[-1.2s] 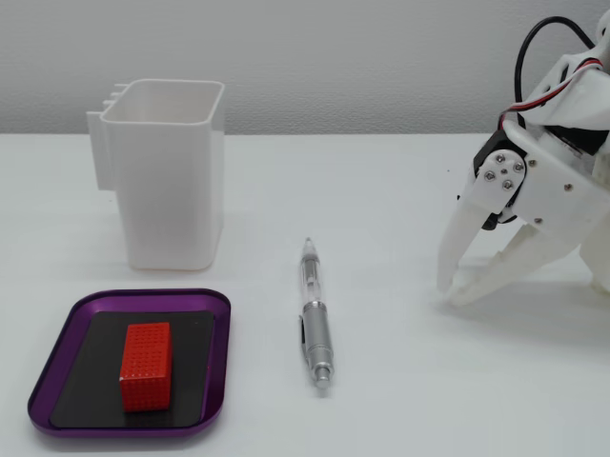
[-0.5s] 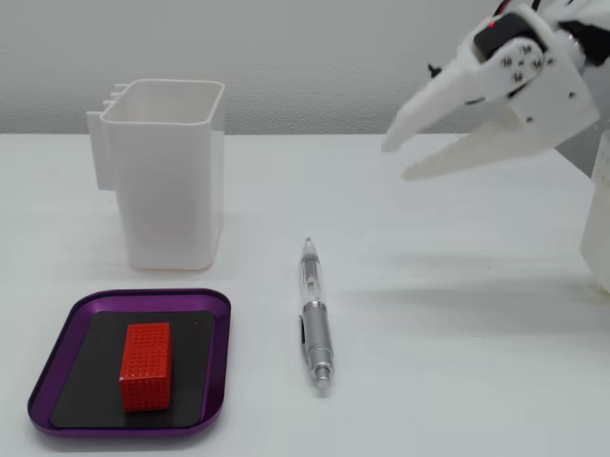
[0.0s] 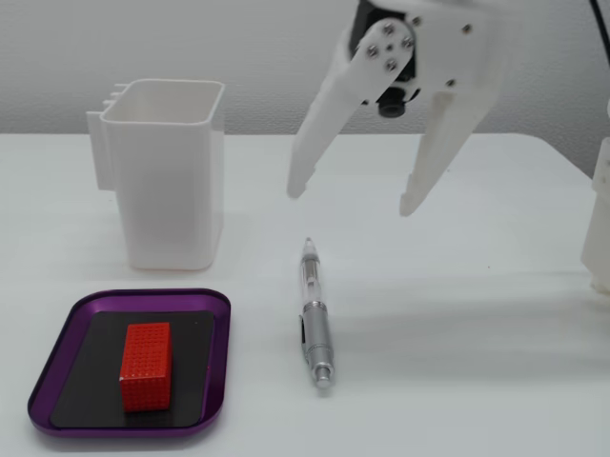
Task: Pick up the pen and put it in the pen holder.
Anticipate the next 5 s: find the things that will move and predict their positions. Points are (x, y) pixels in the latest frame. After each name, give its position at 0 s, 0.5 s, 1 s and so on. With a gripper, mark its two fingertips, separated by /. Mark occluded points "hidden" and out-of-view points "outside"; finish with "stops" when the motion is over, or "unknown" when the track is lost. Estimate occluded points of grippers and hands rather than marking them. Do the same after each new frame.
silver and clear pen: (315, 313) (315, 313) (337, 302) (345, 248) (335, 170) (276, 252) (273, 257) stops
white robot gripper: (294, 196)/(404, 214) (270, 306)/(381, 302) (307, 332)/(372, 327) (345, 257)/(373, 255) (358, 126)/(373, 129) (363, 95)/(373, 101) outside outside (387, 140)/(401, 163) (350, 160)/(379, 178) (287, 193)/(343, 204)

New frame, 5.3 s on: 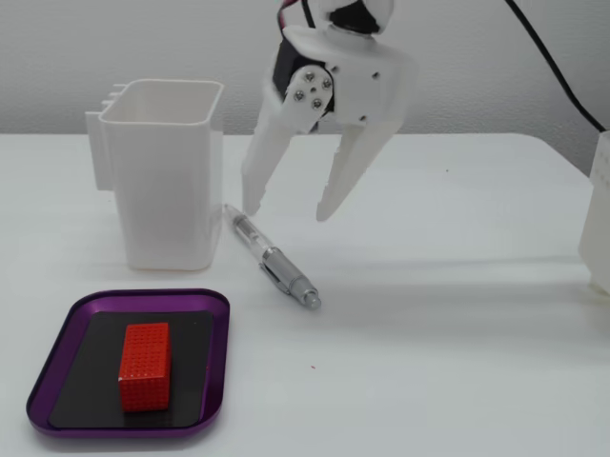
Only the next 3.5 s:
silver and clear pen: (273, 257) (273, 257) (274, 254) (311, 187) (350, 241) (357, 251) stops
white robot gripper: (250, 213)/(321, 220) (248, 285)/(315, 283) (271, 280)/(303, 276) (299, 199)/(328, 201) (324, 77)/(343, 83) outside outside (443, 267)/(453, 276)

